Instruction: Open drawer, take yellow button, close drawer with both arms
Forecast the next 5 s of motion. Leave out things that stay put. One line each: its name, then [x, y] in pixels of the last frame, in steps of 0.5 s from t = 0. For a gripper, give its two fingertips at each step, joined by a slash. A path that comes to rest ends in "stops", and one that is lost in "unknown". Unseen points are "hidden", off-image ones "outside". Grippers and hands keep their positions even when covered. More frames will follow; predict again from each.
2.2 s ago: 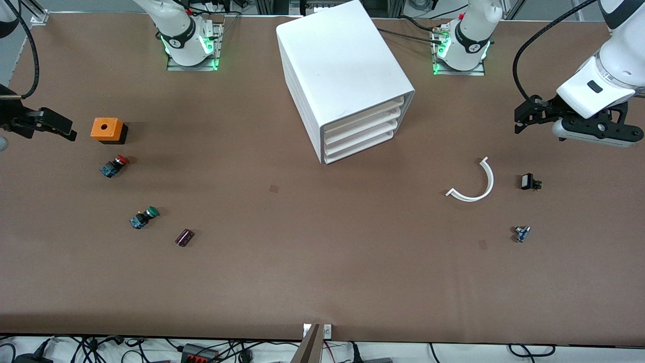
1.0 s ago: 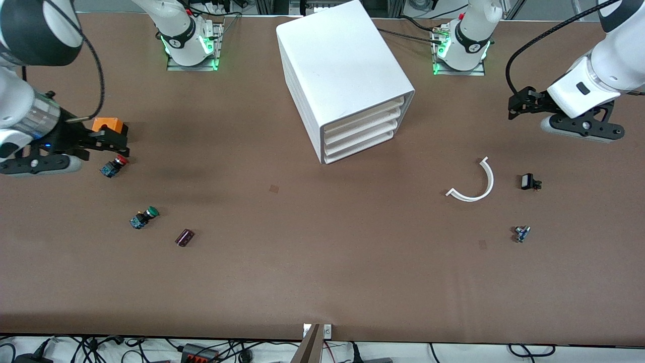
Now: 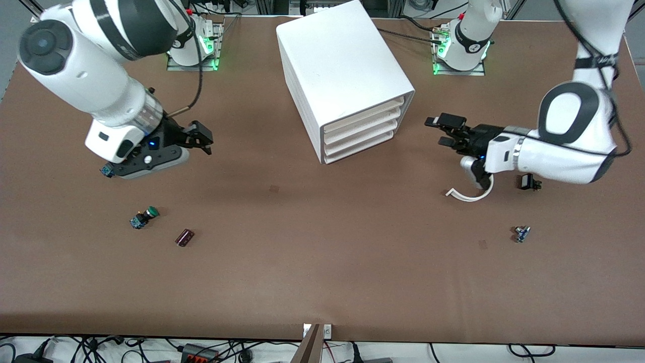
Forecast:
white drawer: [366, 110] [366, 110] [366, 110] [366, 110] [368, 116] [373, 130] [377, 136] stops
robot's left gripper: [426, 122]/[438, 139] [405, 115]/[409, 131] [387, 109]/[387, 122] [377, 105]/[377, 115] [376, 111]/[376, 114] [394, 144]/[394, 146] [402, 154]/[404, 164] [436, 147]/[454, 158] [484, 160]/[517, 167] [503, 171]/[541, 175] [497, 169]/[533, 170]
robot's right gripper: [172, 164]/[208, 153] [190, 172]/[225, 160] [192, 173]/[227, 162] [193, 174]/[227, 162] [192, 174]/[227, 162] [192, 175]/[227, 163] [196, 181]/[231, 168] [236, 169]/[271, 154] [292, 150]/[326, 135] [327, 137]/[358, 122] [348, 142]/[378, 128]

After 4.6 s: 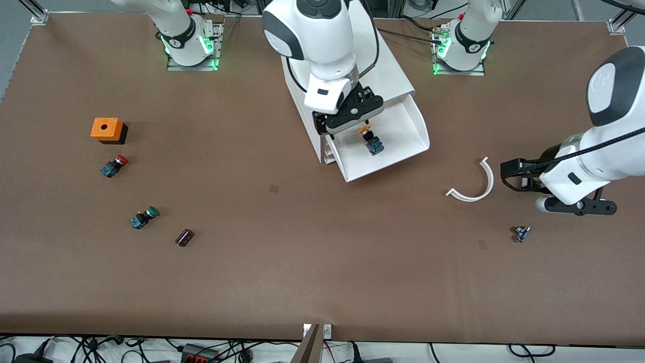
white drawer: [377, 136] [377, 136] [377, 136] [377, 136] [377, 136] [377, 136] [377, 136] [376, 134] [373, 130] [369, 121] [366, 111]
yellow push button: [371, 140] [371, 140] [371, 140] [371, 141] [371, 144] [328, 162] [256, 187] [221, 197] [214, 201] stops
robot's left gripper: [503, 173]/[540, 176] [497, 167]/[533, 168] [496, 166]/[532, 167] [496, 166]/[532, 167] [496, 166]/[532, 167] [492, 166]/[528, 166] [447, 180]/[480, 176] [403, 182]/[433, 176] [381, 170]/[409, 162] [366, 150]/[393, 140] [353, 132]/[380, 121]
robot's right gripper: [332, 137]/[364, 123] [351, 142]/[380, 129] [357, 146]/[385, 133] [360, 149]/[383, 139] [369, 149]/[382, 142] [328, 164]/[344, 159] [240, 192]/[257, 190] [198, 204]/[213, 202] [194, 208]/[207, 206] [205, 208]/[218, 206] [207, 209]/[221, 207]

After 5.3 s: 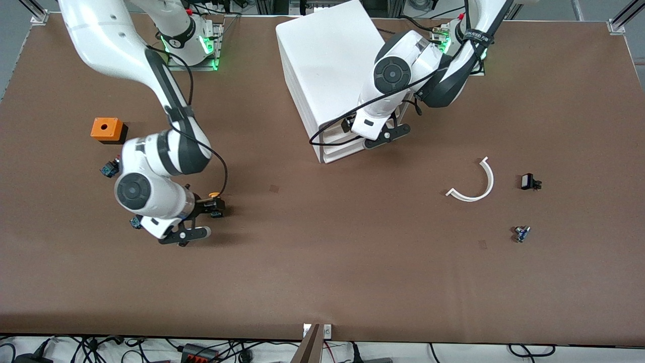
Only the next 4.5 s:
robot's left gripper: [351, 128]/[377, 118] [362, 136]/[390, 126] [410, 152]/[443, 146] [474, 148]/[512, 148] [513, 136]/[553, 141] [528, 138]/[569, 141] [523, 130]/[563, 136] [516, 128]/[556, 135] [515, 130]/[555, 136] [507, 130]/[547, 137]
robot's right gripper: [191, 214]/[217, 209] [137, 196]/[171, 193] [85, 185]/[124, 185] [33, 176]/[72, 180] [4, 159]/[45, 162] [18, 150]/[59, 153] [21, 137]/[62, 140] [22, 132]/[63, 135] stops

